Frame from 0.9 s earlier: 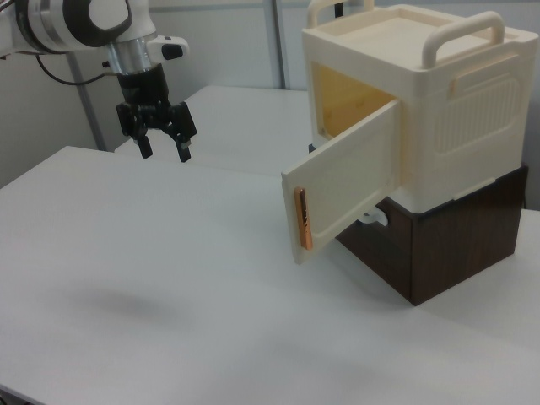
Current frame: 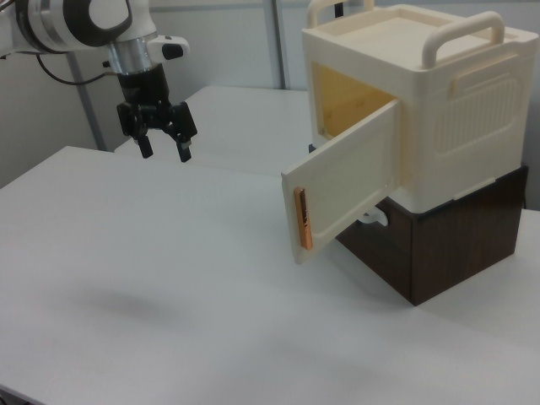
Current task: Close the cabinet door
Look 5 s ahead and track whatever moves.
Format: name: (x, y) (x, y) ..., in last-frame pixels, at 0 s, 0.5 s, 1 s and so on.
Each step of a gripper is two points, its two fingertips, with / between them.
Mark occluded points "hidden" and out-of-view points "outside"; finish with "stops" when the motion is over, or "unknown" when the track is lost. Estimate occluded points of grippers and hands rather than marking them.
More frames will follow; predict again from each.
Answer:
cream cabinet door with copper handle: (344, 181) (344, 181) (344, 181) (344, 181) (344, 181) (344, 181) (338, 176) (331, 170) (329, 160) (343, 135) (351, 124)
gripper: (187, 160)/(152, 156) (182, 164)/(159, 162) (171, 165)/(171, 165) (193, 147)/(193, 147) (208, 101)/(207, 101) (274, 91)/(273, 91) (334, 123)/(334, 123) (352, 192)/(352, 192) (308, 134)/(308, 133) (323, 126)/(322, 126) (339, 110)/(338, 110)

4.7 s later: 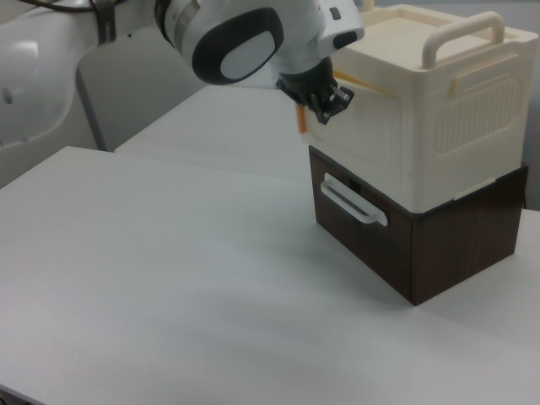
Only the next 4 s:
gripper: (327, 119)/(327, 119) (346, 109)/(345, 109) (350, 109)/(349, 109) (352, 106)/(351, 106) (302, 151)/(302, 151) (204, 161)/(203, 161) (170, 160)/(167, 159) (175, 168)/(152, 163) (182, 165)/(147, 158)

